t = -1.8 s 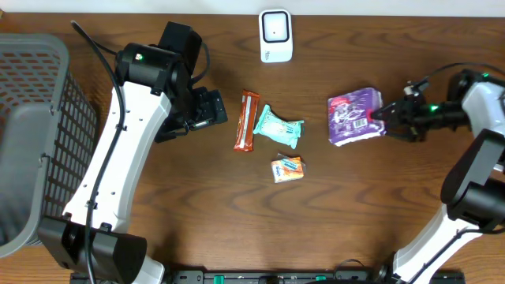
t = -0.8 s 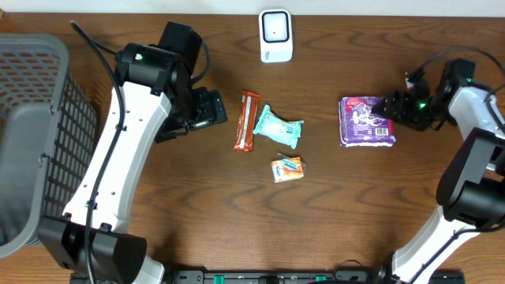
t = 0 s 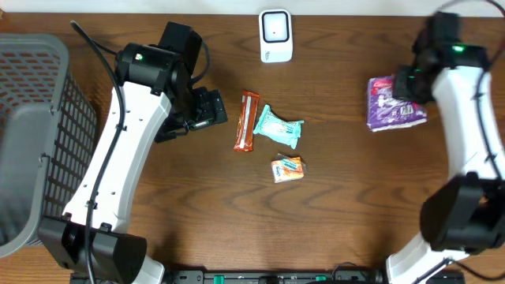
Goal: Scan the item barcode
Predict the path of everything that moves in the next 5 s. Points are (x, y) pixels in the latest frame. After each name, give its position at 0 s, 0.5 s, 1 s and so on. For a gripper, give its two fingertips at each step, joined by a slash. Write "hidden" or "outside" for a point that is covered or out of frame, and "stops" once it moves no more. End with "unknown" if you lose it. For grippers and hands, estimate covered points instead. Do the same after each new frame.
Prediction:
purple and pink packet: (395, 103) (379, 124) (346, 121) (336, 123) (328, 119) (320, 86) (293, 22) (310, 22) (423, 46) (483, 99) (496, 110)
right gripper: (395, 93)/(402, 99) (341, 117)/(353, 126) (311, 87)/(347, 85) (325, 102)/(350, 108) (336, 111)/(350, 122) (329, 83)/(338, 91) (303, 20)/(310, 30) (321, 22)/(327, 33) (419, 31)/(425, 41) outside (309, 77)/(335, 95)

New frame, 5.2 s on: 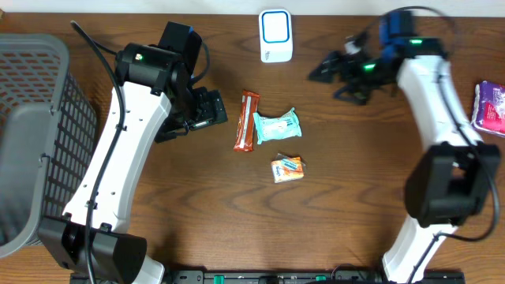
small orange tissue pack: (288, 169) (288, 169) (288, 170) (287, 173) (286, 174) hidden (282, 163) (282, 156) (280, 152) (274, 138) (273, 134)
right gripper: (309, 77)/(335, 95) (281, 127)/(315, 134) (280, 169)/(315, 160) (277, 194)/(307, 185) (278, 182)/(306, 172) (277, 179)/(298, 174) (278, 161)/(299, 159) (285, 145)/(308, 146) (277, 153)/(294, 155) (273, 139)/(282, 143) (272, 136)/(278, 140)

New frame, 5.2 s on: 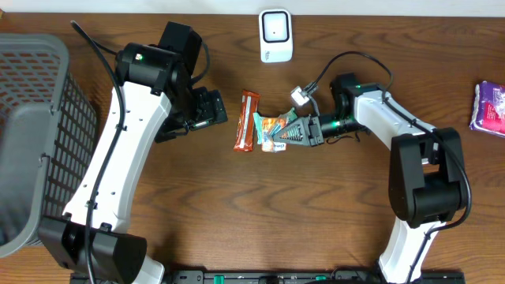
small orange tissue pack: (273, 134) (288, 93) hidden hidden hidden hidden (437, 74) (447, 90) stops
right gripper: (273, 136)/(278, 140) (288, 93)/(293, 98) (285, 34)/(292, 36) (281, 21)/(289, 23) (280, 25)/(288, 27) (335, 42)/(345, 44) (427, 71)/(440, 74) (411, 82)/(430, 92) (324, 90)/(352, 99) (272, 105)/(306, 117) (261, 105)/(298, 130)

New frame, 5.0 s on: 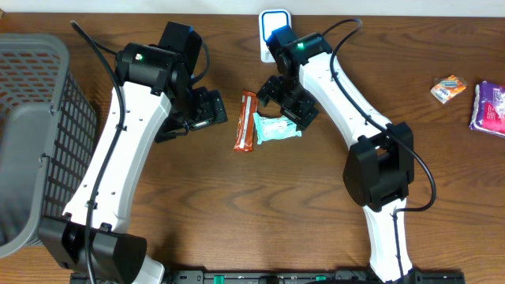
teal wipes packet: (278, 127) (277, 129) (275, 111) (275, 77) (286, 55) (280, 13) (354, 38) (428, 63) (456, 102) (463, 110) (463, 110)
right gripper: (261, 105)/(298, 129) (265, 120)/(287, 137) (269, 112)/(281, 121) (274, 81)/(282, 89) (281, 61)/(289, 68) (276, 17)/(283, 24) (348, 38)/(358, 46) (420, 59)/(432, 68) (441, 76)/(457, 91) (389, 62)/(414, 82) (310, 68)/(340, 80)

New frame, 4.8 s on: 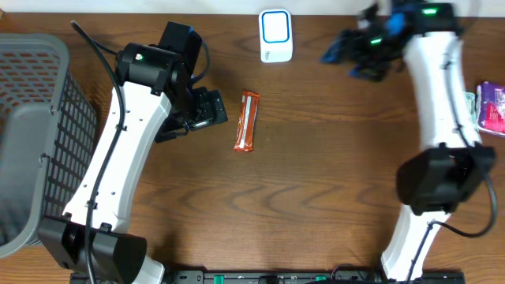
red snack bar: (247, 121) (247, 121) (247, 121) (247, 121) (247, 121) (249, 121) (291, 103) (322, 117) (337, 127) (331, 129) (327, 119)
right gripper: (322, 60)/(350, 74) (285, 84)/(319, 91) (262, 107)/(290, 110) (251, 118)/(270, 125) (239, 122)/(257, 129) (248, 125)/(253, 128) (287, 109)/(294, 110) (306, 126)/(317, 128) (315, 124)/(335, 124) (322, 110)/(347, 112) (331, 110)/(348, 117)

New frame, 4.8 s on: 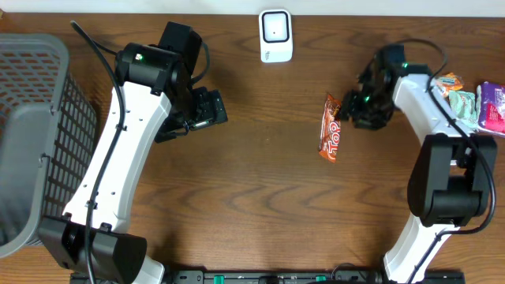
red snack bar: (331, 129) (321, 104) (312, 80) (283, 21) (295, 24) (369, 56) (443, 93) stops
right gripper: (336, 116)/(355, 124) (324, 100)/(337, 107) (312, 85)/(319, 89) (279, 26)/(285, 32) (287, 27)/(295, 30) (365, 41)/(381, 50) (447, 56)/(474, 73) (445, 61)/(475, 81) (408, 104)/(435, 118) (397, 174)/(418, 188) (388, 170)/(406, 183)

